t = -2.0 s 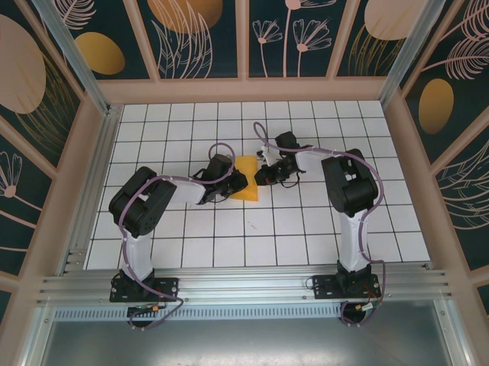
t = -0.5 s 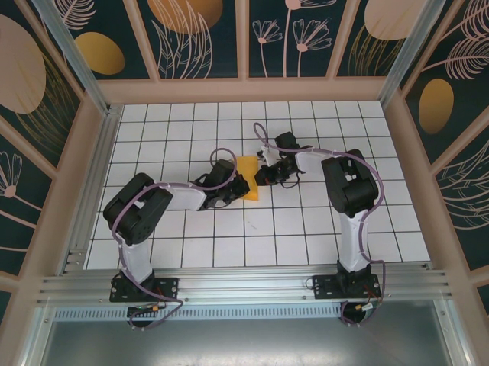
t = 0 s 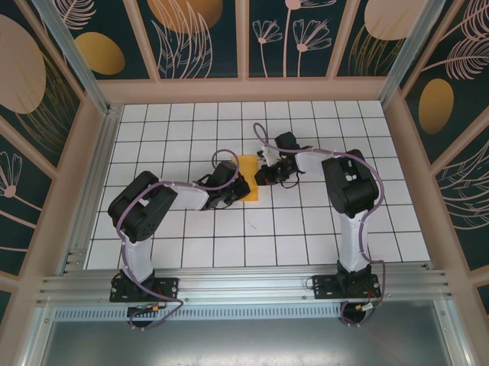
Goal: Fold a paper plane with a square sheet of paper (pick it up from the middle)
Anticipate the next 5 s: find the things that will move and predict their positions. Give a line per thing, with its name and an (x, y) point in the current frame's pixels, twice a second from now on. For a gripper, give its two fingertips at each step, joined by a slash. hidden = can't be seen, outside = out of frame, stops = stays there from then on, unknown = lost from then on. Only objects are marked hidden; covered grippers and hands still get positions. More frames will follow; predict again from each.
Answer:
robot's left gripper: (247, 190)/(247, 190) (250, 185)/(250, 185) (251, 192)/(252, 191) (251, 193)/(252, 193) (255, 193)/(256, 192) (255, 197)/(256, 196) (257, 194)/(257, 194) (259, 199)/(259, 198) (259, 197)/(260, 197) (245, 179)/(245, 179) (245, 184)/(245, 184)

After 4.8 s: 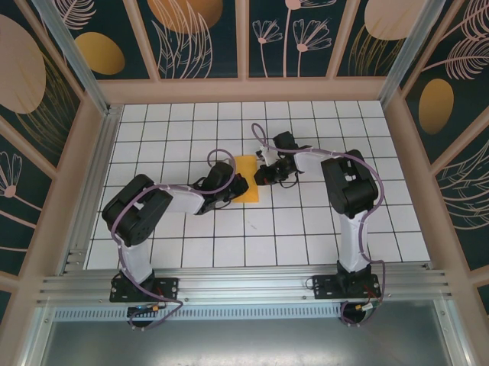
robot's left gripper: (245, 184)/(246, 184) (245, 186)/(245, 185) (242, 177)/(243, 177) (242, 179)/(242, 179) (241, 182)/(242, 181) (238, 175)/(240, 175) (238, 181)/(239, 181) (235, 180)/(238, 180) (235, 179)/(237, 179) stops

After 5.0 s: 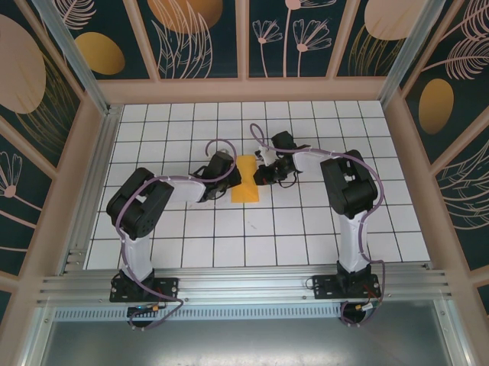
robot's left gripper: (235, 176)/(237, 175) (234, 178)/(236, 178) (234, 178)/(236, 178) (235, 178)/(236, 178) (235, 178)/(238, 177) (245, 175)/(245, 175) (245, 183)/(245, 183) (245, 183)/(245, 182) (245, 182)/(246, 182) (246, 182)/(246, 182) (240, 177)/(241, 177)
robot's right gripper: (255, 183)/(255, 183) (253, 182)/(257, 181) (247, 177)/(247, 177) (248, 194)/(248, 194) (250, 194)/(251, 194) (251, 194)/(251, 194) (251, 194)/(251, 194) (253, 194)/(254, 194) (257, 197)/(257, 197) (261, 201)/(261, 201) (261, 201)/(261, 201)

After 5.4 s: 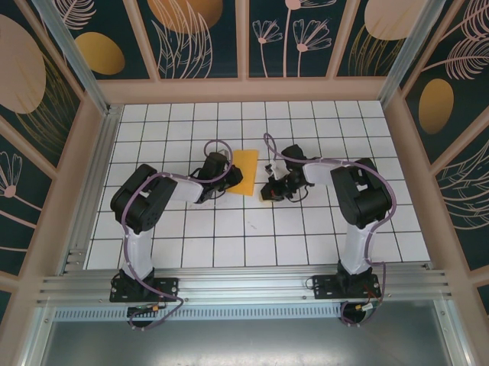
robot's left gripper: (239, 175)/(240, 175) (239, 175)/(240, 175) (236, 171)/(237, 170) (233, 170)/(235, 169) (231, 165)/(234, 164) (236, 161)/(238, 160) (239, 172)/(240, 171) (238, 175)/(239, 174) stops
robot's right gripper: (261, 200)/(261, 200) (247, 187)/(248, 187) (249, 190)/(250, 190) (249, 189)/(250, 190) (252, 184)/(255, 184) (251, 170)/(260, 171) (250, 172)/(260, 174) (249, 173)/(258, 175) (247, 176)/(253, 177) stops

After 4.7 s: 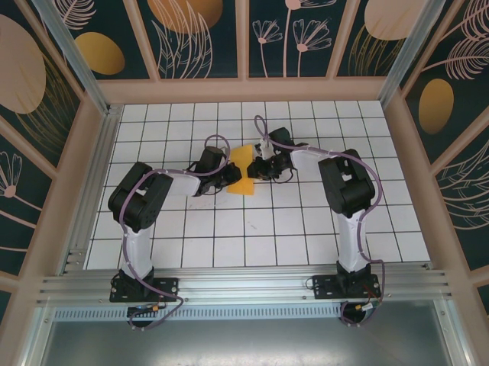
orange sheet of paper: (241, 170) (244, 168) (253, 167) (278, 171) (272, 178) (266, 185) (261, 185) stops
robot's left gripper: (239, 175)/(240, 175) (238, 176)/(240, 175) (229, 161)/(233, 159) (207, 158)/(212, 156) (191, 155)/(194, 154) (190, 157)/(192, 156) (199, 158)/(202, 156) (254, 175)/(255, 174) (270, 176)/(282, 176) (268, 185)/(288, 192) (268, 189)/(281, 193)
robot's right gripper: (247, 177)/(250, 177) (248, 176)/(249, 177) (260, 168)/(261, 168) (277, 178)/(277, 178) (271, 174)/(272, 174) (266, 189)/(267, 188) (248, 182)/(263, 179) (282, 184)/(294, 186) (308, 177)/(317, 183) (313, 172)/(322, 179) (312, 173)/(322, 180)

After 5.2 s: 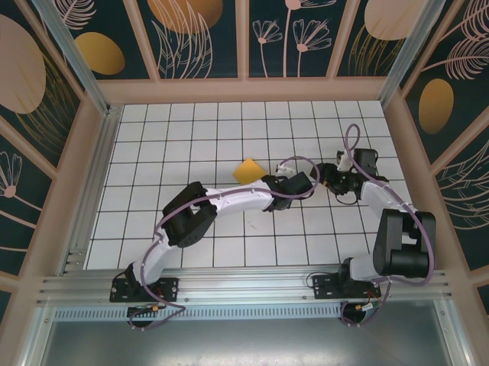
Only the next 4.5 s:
robot's left gripper: (270, 189)/(278, 192) (269, 192)/(270, 193) (273, 192)/(274, 192) (268, 191)/(269, 191) (265, 189)/(267, 189) (263, 190)/(265, 190) (264, 189)/(265, 189) (264, 190)/(266, 189) (260, 183)/(263, 184) (259, 186)/(261, 186)
robot's right gripper: (310, 173)/(320, 181) (294, 180)/(304, 186) (287, 179)/(292, 182) (280, 179)/(282, 181) (273, 176)/(275, 177) (272, 175)/(274, 175) (269, 172)/(271, 173) (266, 174)/(267, 174) (266, 173)/(268, 173) (271, 168)/(274, 168)

